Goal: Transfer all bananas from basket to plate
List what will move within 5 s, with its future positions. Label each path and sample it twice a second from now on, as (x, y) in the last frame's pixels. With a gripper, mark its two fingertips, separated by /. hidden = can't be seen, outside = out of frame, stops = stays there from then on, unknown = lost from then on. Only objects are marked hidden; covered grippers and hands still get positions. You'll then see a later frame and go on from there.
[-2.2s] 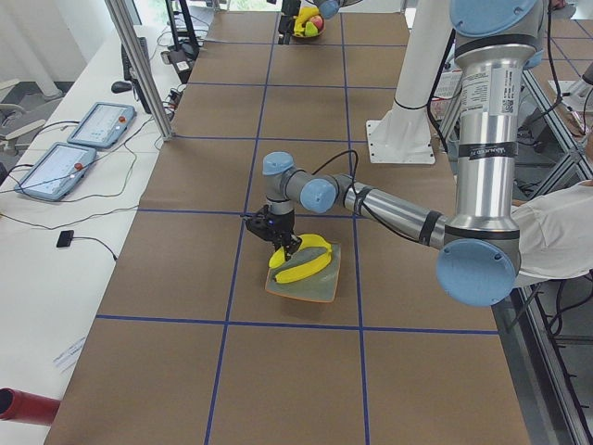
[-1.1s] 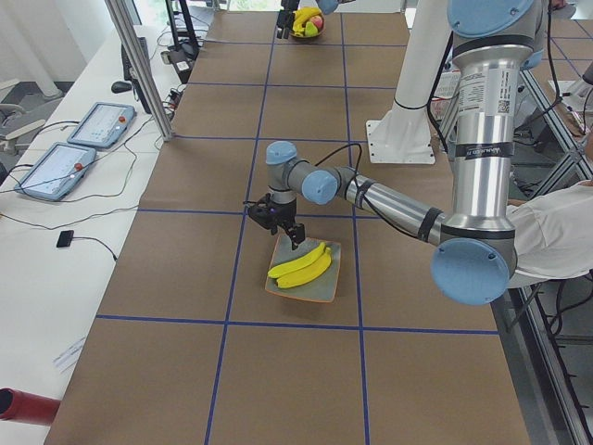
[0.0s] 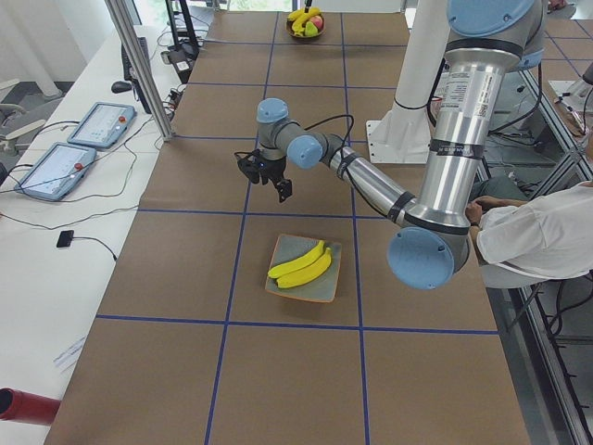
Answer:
yellow banana: (298, 14) (298, 14) (298, 14) (297, 14) (297, 14) (292, 10) (285, 14) (277, 31) (279, 47) (290, 62) (294, 69)
robot's left gripper: (282, 201)/(266, 185) (281, 198)/(265, 182) (283, 193)/(268, 176) (283, 191)/(267, 175) (282, 190)/(266, 174) (282, 187)/(266, 171) (273, 165)/(258, 148) (263, 141)/(247, 124) (263, 112)/(245, 96) (268, 96)/(252, 79) (275, 92)/(259, 74)
robot's right gripper: (307, 14)/(307, 6) (310, 12)/(307, 1) (312, 16)/(307, 6) (313, 17)/(309, 10) (313, 17)/(310, 12) (309, 11)/(306, 7) (293, 1)/outside (280, 19)/(280, 18) (281, 53)/(282, 53) (291, 67)/(292, 67) (292, 70)/(292, 71)

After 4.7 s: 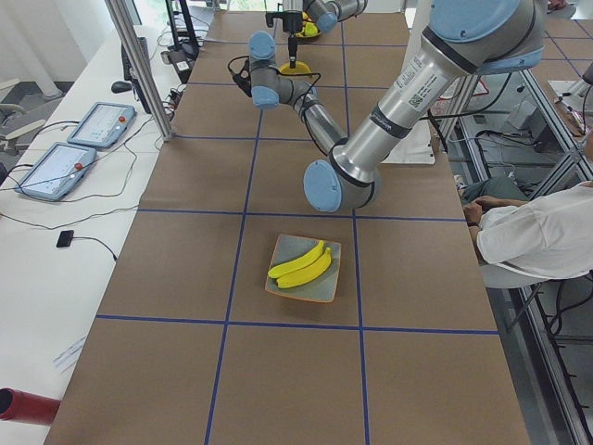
yellow banana: (295, 69) (293, 69) (292, 69) (293, 70) (293, 74) (293, 89) (298, 128) (303, 167) (300, 188) (296, 205) (291, 221)
robot's left gripper: (271, 94)/(255, 77) (277, 91)/(262, 74) (279, 87)/(265, 73) (276, 84)/(267, 74) (275, 83)/(268, 75) (271, 105)/(263, 97) (271, 149)/(264, 141) (291, 183)/(284, 176) (294, 209)/(288, 203) (295, 228)/(289, 222) (284, 238)/(278, 232)
robot's right gripper: (293, 69)/(293, 69) (289, 69)/(289, 70) (288, 69)/(288, 71) (291, 70)/(291, 71) (292, 67)/(292, 70) (285, 56)/(286, 60) (281, 48)/(282, 51) (277, 44)/(279, 46) stops

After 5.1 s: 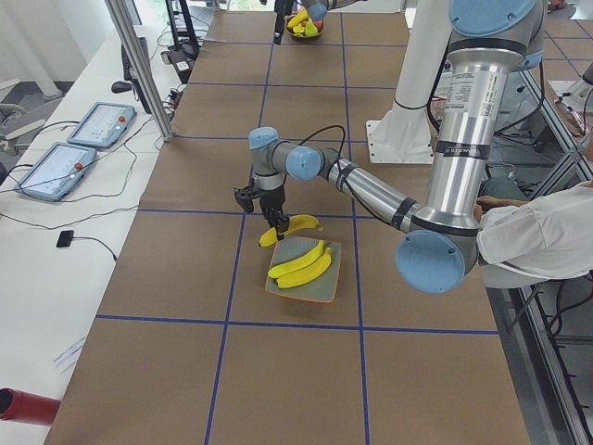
yellow banana: (290, 225) (289, 232) (288, 238) (288, 241) (290, 246) (291, 252) stops
robot's left gripper: (281, 240)/(275, 234) (277, 247)/(271, 241) (279, 253)/(273, 247) (281, 257)/(274, 250) (283, 259)/(274, 251) (284, 242)/(270, 226) (276, 206)/(264, 189) (272, 190)/(260, 173) (271, 188)/(258, 171) (271, 185)/(258, 168) (272, 181)/(259, 164)
robot's right gripper: (276, 45)/(278, 46) (277, 44)/(278, 45) (277, 43)/(279, 44) (278, 43)/(279, 44) (279, 42)/(280, 44) (279, 33)/(281, 34) (288, 16)/(290, 14) (299, 12)/(297, 6) stops

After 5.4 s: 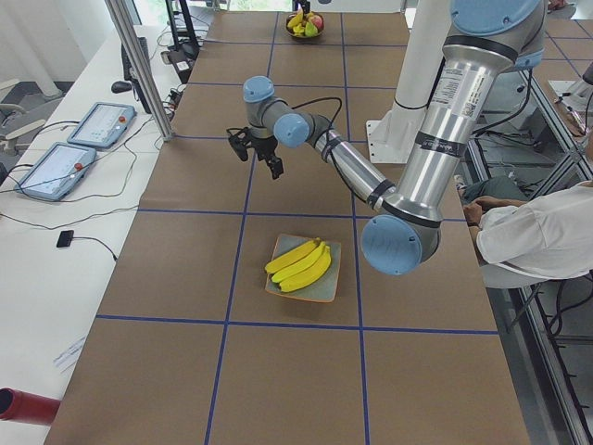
yellow banana: (296, 19) (296, 19) (295, 19) (294, 19) (291, 18) (283, 16) (281, 29) (286, 58) (294, 72) (294, 77) (290, 79)
robot's left gripper: (275, 178)/(262, 161) (275, 178)/(262, 161) (275, 178)/(262, 161) (275, 178)/(262, 161) (274, 174)/(261, 157) (271, 167)/(258, 149) (260, 154)/(246, 134) (259, 130)/(244, 110) (270, 112)/(257, 92) (274, 103)/(260, 84) (276, 96)/(262, 77)
robot's right gripper: (305, 19)/(298, 12) (306, 21)/(298, 14) (307, 20)/(299, 13) (305, 20)/(302, 16) (300, 14)/(296, 11) (286, 5)/(282, 2) (281, 26)/(279, 25) (287, 59)/(285, 58) (292, 74)/(290, 74) (291, 78)/(289, 78) (281, 82)/(279, 82)

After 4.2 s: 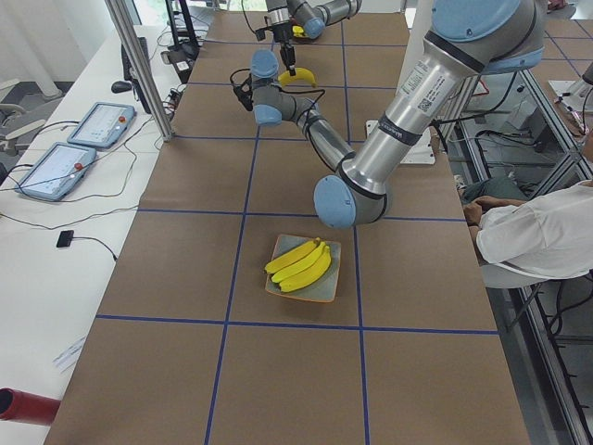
yellow banana: (296, 76) (292, 78) (288, 80) (287, 80) (289, 79) (289, 80) (284, 96) (277, 117) (270, 138) (282, 174) (295, 210)
robot's left gripper: (272, 109)/(259, 89) (275, 100)/(261, 81) (276, 94)/(262, 75) (276, 93)/(262, 74) (276, 92)/(262, 74) (273, 90)/(263, 76) (272, 88)/(265, 78) (269, 106)/(261, 98) (263, 145)/(255, 137) (279, 182)/(271, 175) (289, 223)/(281, 219)
robot's right gripper: (293, 76)/(291, 76) (288, 79)/(285, 79) (280, 82)/(278, 83) (280, 80)/(279, 82) (282, 79)/(281, 81) (283, 78)/(283, 80) (284, 78)/(283, 80) (282, 61)/(280, 67) (277, 49)/(277, 53) (277, 42)/(276, 45) (278, 39)/(278, 42)

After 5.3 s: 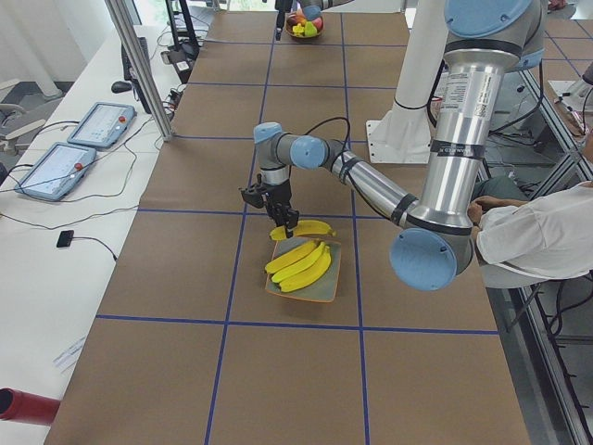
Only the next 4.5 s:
yellow banana: (302, 229) (296, 236) (291, 239) (287, 241) (283, 243) (286, 244) (288, 246) stops
robot's left gripper: (290, 238)/(282, 234) (286, 249)/(278, 245) (272, 245)/(264, 241) (270, 250)/(263, 246) (272, 252)/(264, 249) (274, 252)/(266, 249) (277, 256)/(269, 252) (281, 253)/(264, 245) (275, 228)/(260, 215) (261, 210)/(255, 190)
robot's right gripper: (278, 39)/(278, 41) (279, 39)/(279, 41) (280, 38)/(280, 40) (281, 38)/(280, 40) (281, 38)/(281, 40) (282, 37)/(281, 39) (282, 36)/(282, 38) (282, 35)/(282, 37) (277, 25)/(279, 27) (273, 20)/(274, 19)

